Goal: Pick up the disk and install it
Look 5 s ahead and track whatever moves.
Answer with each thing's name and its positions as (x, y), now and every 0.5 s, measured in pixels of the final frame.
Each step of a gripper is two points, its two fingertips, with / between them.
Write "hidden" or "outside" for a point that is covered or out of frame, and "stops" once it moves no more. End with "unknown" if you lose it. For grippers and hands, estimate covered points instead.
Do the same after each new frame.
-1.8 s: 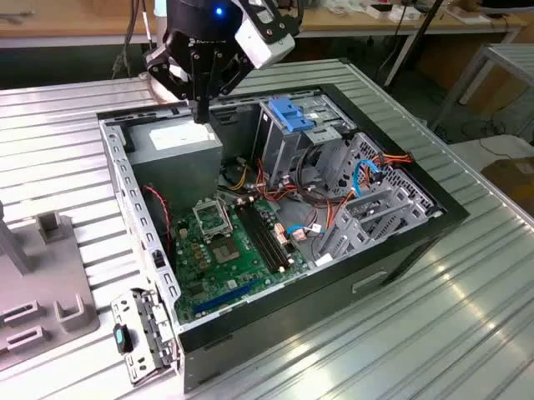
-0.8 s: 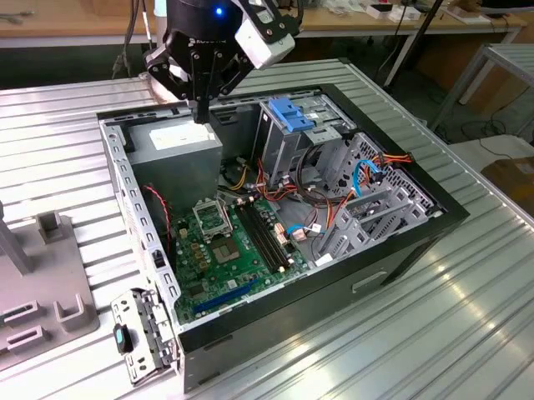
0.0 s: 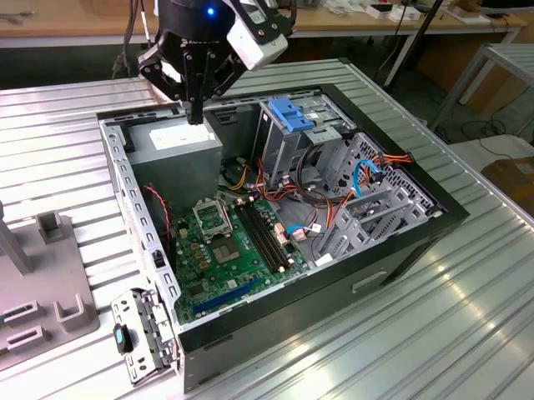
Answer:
gripper: (196, 121)/(196, 121) (189, 122)/(189, 123) (178, 125)/(177, 125) (171, 126)/(171, 126) (163, 127)/(163, 127) (162, 127)/(161, 127) (157, 128)/(156, 128) (145, 130)/(145, 130) (137, 132)/(136, 132) (122, 135)/(122, 135) (105, 138)/(104, 138)

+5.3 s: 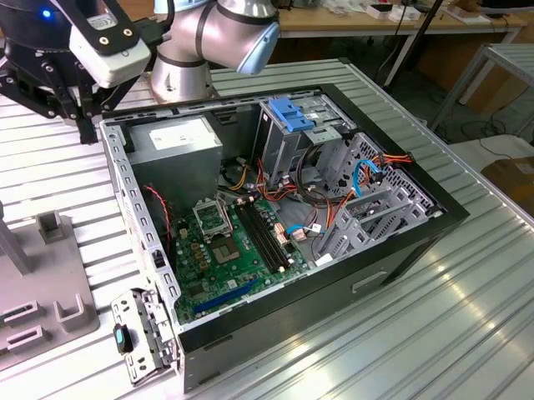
gripper: (95, 139)/(94, 140) (83, 142)/(83, 142) (70, 144)/(69, 144) (58, 146)/(57, 146) (49, 148)/(49, 148) (33, 151)/(33, 151) (22, 153)/(22, 153) (6, 156)/(5, 156) outside outside outside

